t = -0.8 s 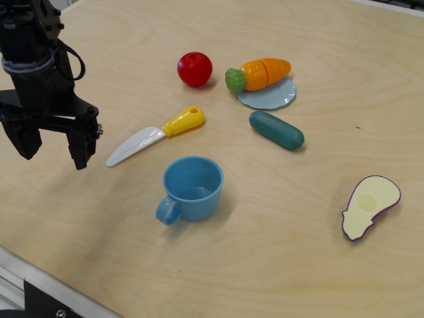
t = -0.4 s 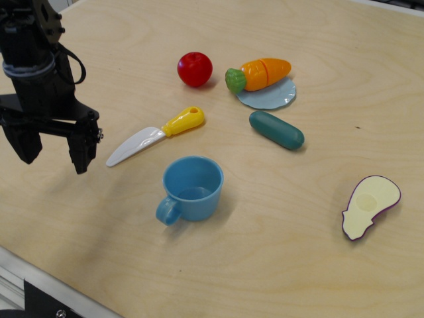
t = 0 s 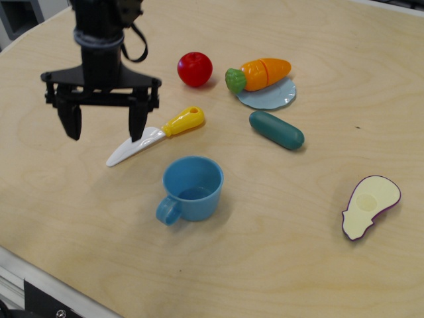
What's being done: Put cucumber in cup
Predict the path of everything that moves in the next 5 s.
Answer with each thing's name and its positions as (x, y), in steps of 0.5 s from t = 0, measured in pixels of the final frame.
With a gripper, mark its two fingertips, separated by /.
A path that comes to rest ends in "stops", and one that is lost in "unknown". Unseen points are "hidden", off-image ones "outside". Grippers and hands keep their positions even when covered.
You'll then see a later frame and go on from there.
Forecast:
green toy cucumber: (276, 130) (276, 130) (276, 130) (276, 130) (276, 130) (266, 129) (249, 127) (193, 132) (180, 146) (188, 168) (190, 174)
black robot gripper: (76, 139)/(134, 140) (152, 119)/(205, 111) (214, 124)/(259, 110) (247, 132)/(287, 114) (256, 140)/(289, 122) (247, 139)/(275, 125) (231, 134)/(258, 123) (175, 138)/(208, 130) (162, 151)/(195, 143) (162, 163)/(204, 154) (151, 155)/(203, 142)

